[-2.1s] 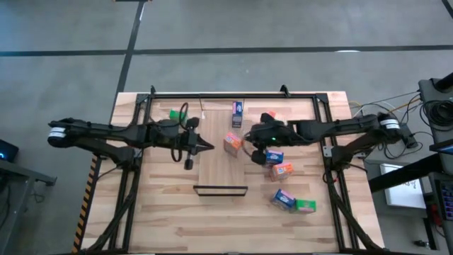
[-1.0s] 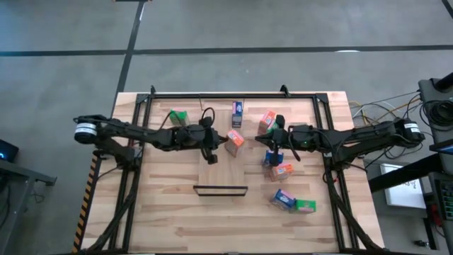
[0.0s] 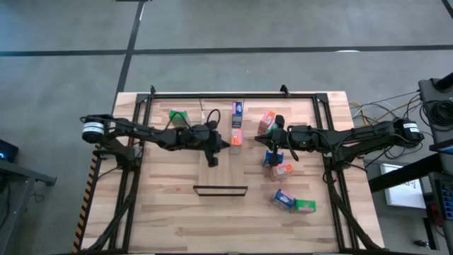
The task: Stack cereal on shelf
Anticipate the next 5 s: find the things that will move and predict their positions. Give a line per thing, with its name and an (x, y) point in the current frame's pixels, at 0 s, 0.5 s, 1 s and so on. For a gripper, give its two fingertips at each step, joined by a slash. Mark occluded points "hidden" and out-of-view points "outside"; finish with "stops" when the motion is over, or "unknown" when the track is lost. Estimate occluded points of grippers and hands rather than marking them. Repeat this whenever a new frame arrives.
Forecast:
robot's left gripper: (230, 146)/(230, 146) (230, 144)/(230, 144) (230, 140)/(230, 140) (230, 139)/(230, 139) (230, 140)/(230, 140) (231, 143)/(231, 143) (230, 145)/(230, 145) (229, 146)/(229, 146) (220, 145)/(220, 145) (207, 142)/(207, 142) (204, 141)/(204, 141)
robot's right gripper: (254, 138)/(254, 138) (254, 138)/(254, 138) (254, 138)/(254, 138) (254, 138)/(254, 138) (254, 138)/(254, 138) (254, 138)/(254, 138) (254, 138)/(254, 138) (254, 138)/(254, 138) (254, 137)/(254, 137) (254, 137)/(254, 137) (274, 130)/(275, 130)

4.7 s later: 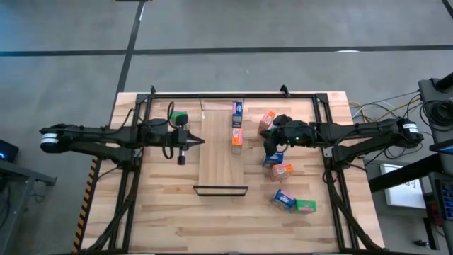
robot's right gripper: (260, 133)/(260, 133) (280, 130)/(280, 130) (272, 130)/(274, 129) (272, 126)/(278, 117) (278, 119)/(279, 117) (278, 119)/(278, 119) (279, 126)/(279, 126) (277, 128)/(278, 128) (274, 131)/(274, 127) (269, 136)/(268, 125) (271, 138)/(269, 127)

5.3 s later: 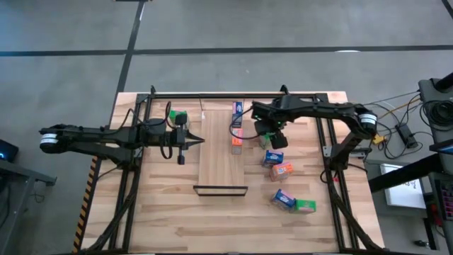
green cereal box: (268, 138) (268, 138) (268, 138) (268, 138) (269, 137) (265, 144) (258, 155) (251, 167) (240, 168) (237, 165) (236, 163)
robot's right gripper: (271, 138)/(268, 128) (271, 137)/(270, 128) (274, 138)/(272, 126) (271, 141)/(269, 130) (271, 139)/(270, 132) (268, 132)/(270, 125) (263, 146)/(266, 141) (252, 166)/(256, 161) (240, 168)/(243, 162) (237, 165)/(240, 159) (234, 166)/(239, 156)

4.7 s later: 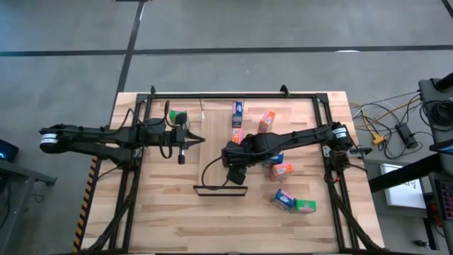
robot's left gripper: (205, 140)/(205, 140) (205, 140)/(205, 140) (205, 140)/(205, 140) (205, 148)/(205, 148) (214, 163)/(214, 163) (222, 164)/(222, 164) (226, 160)/(226, 160) (226, 158)/(226, 158) (226, 146)/(226, 146) (230, 150)/(230, 150) (231, 153)/(231, 153)
robot's right gripper: (235, 166)/(239, 158) (232, 165)/(237, 155) (225, 163)/(226, 154) (241, 166)/(241, 165) (248, 159)/(248, 159) (248, 157)/(248, 157) (243, 160)/(243, 160) (244, 167)/(244, 167) (244, 156)/(244, 156) (243, 157)/(243, 157) (243, 167)/(243, 167)

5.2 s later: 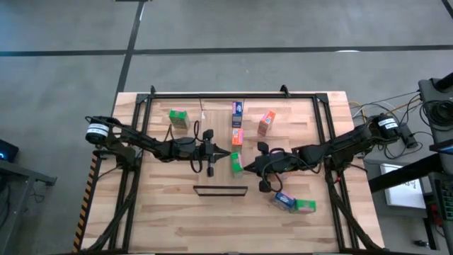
green cereal box: (236, 164) (237, 168) (237, 169) (237, 169) (237, 169) (238, 169) (238, 169) (237, 171) stops
robot's left gripper: (231, 154)/(231, 154) (231, 157)/(231, 157) (231, 157)/(231, 157) (227, 164)/(227, 164) (231, 161)/(231, 162) (233, 162)/(233, 162) (232, 167)/(232, 167) stops

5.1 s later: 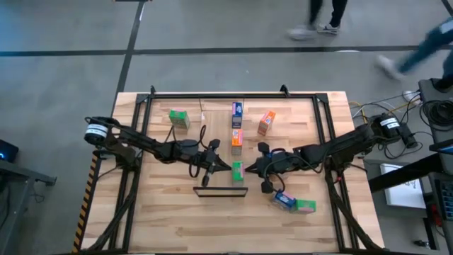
orange cereal box: (267, 123) (267, 123) (267, 123) (267, 123) (267, 123) (267, 123) (267, 123) (265, 125) (263, 126) (262, 127) (260, 130)
robot's left gripper: (231, 169)/(231, 169) (219, 163)/(219, 163) (196, 131)/(196, 131) (188, 127)/(188, 127) (187, 127)/(187, 127) (188, 127)/(188, 127) (189, 126)/(189, 126) stops
robot's right gripper: (245, 171)/(245, 171) (248, 161)/(248, 161) (251, 157)/(251, 157) (249, 139)/(249, 139) (267, 124)/(267, 124) (271, 120)/(271, 117) (273, 118)/(269, 108) (271, 122)/(266, 113) (269, 122)/(264, 113) (266, 128)/(262, 119) (265, 130)/(263, 120)

